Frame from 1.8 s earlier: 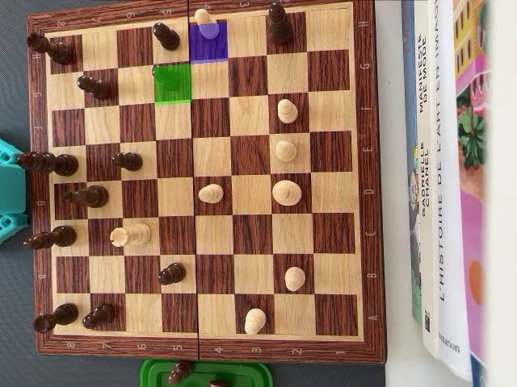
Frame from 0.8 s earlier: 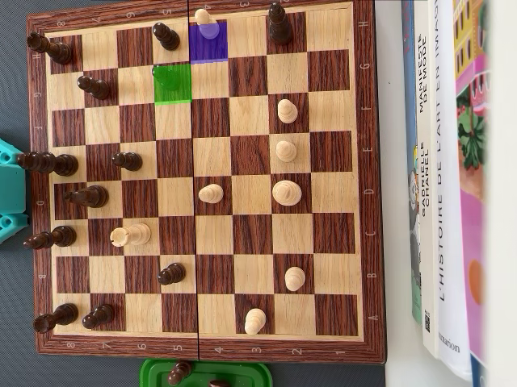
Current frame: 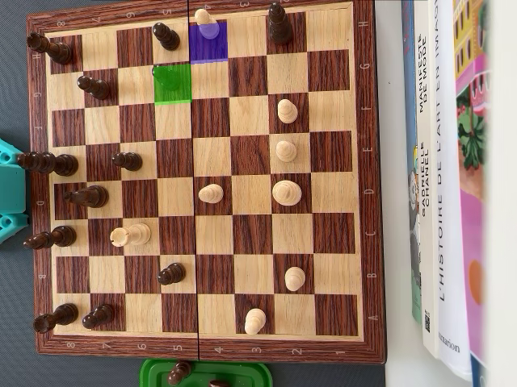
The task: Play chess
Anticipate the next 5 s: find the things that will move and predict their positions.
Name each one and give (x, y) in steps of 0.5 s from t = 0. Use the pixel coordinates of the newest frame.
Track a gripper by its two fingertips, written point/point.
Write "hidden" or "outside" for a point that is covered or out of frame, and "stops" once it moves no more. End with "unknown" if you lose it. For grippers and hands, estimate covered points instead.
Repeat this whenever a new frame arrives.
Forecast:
gripper: outside outside outside outside outside outside outside outside outside outside/(62, 36) (117, 71)/(123, 101)

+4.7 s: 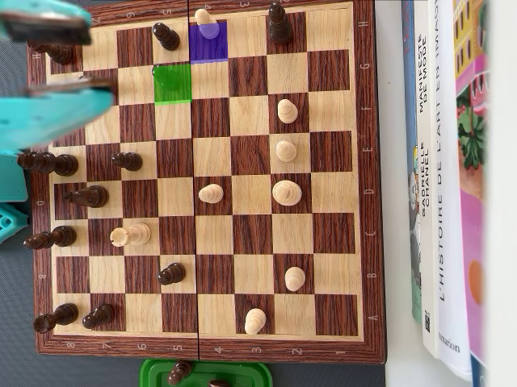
gripper: (115, 32)/(123, 68) (112, 65)/(118, 93) (123, 55)/(128, 79) (143, 55)/(147, 76) (159, 52)/(162, 75) (158, 53)/(162, 78) (163, 54)/(167, 79) (165, 61)/(168, 86) (164, 62)/(168, 85) (165, 66)/(168, 82) (165, 66)/(165, 70)

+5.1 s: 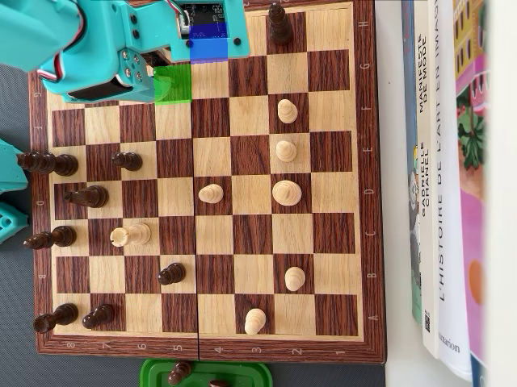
dark chess pawn: (167, 76) (163, 78) hidden hidden (116, 317) (146, 355) hidden hidden (183, 381) stops
gripper: (165, 66)/(165, 70) (167, 63)/(168, 68) (138, 133)/(138, 139) (115, 250)/(114, 255) (113, 319)/(112, 324) (159, 361)/(157, 366) (195, 381)/(194, 385) outside (218, 376)/outside (183, 316)/(182, 337) (146, 195)/(147, 215)

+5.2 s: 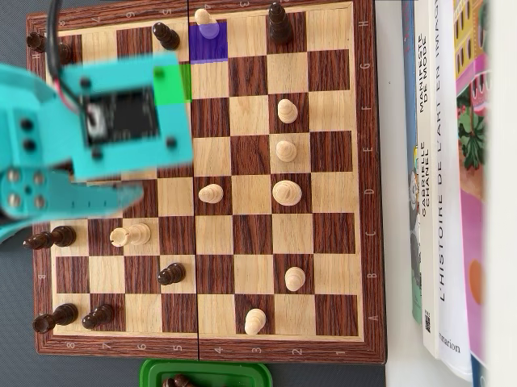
gripper: (140, 153)/(142, 173) (128, 80)/(134, 97) (142, 30)/(149, 44) (179, 8)/(185, 24) (198, 1)/(204, 26) outside/(198, 22) outside/(211, 19) outside/(212, 21) (207, 8)/(212, 31) (207, 8)/(210, 20) (207, 7)/(208, 14)

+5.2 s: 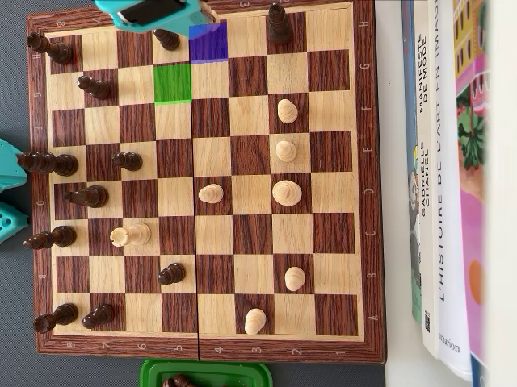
white chess pawn: (206, 14) (193, 30) (167, 59) (165, 73) (164, 77) (162, 79) stops
gripper: outside/(208, 6) (192, 11)/(193, 18) (164, 48)/(165, 56) (166, 61)/(167, 68) (162, 66)/(163, 73) (161, 68)/(161, 75) (161, 68)/(161, 75) (161, 68)/(163, 81) (162, 58)/(165, 80) (152, 47)/(156, 72) (139, 104)/(142, 133)

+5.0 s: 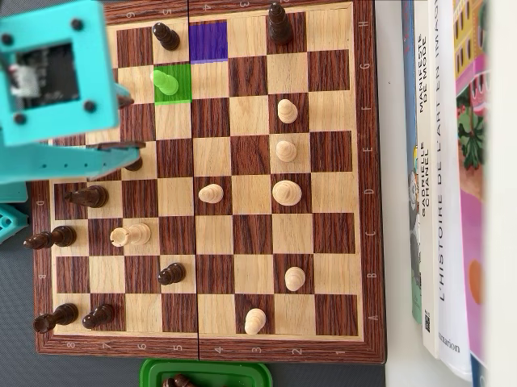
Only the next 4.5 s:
gripper: (139, 104)/(142, 133) (126, 163)/(126, 190) (119, 190)/(118, 214) (149, 193)/(147, 218) (165, 195)/(163, 223) (162, 186)/(160, 219) (133, 183)/(130, 222) outside outside outside

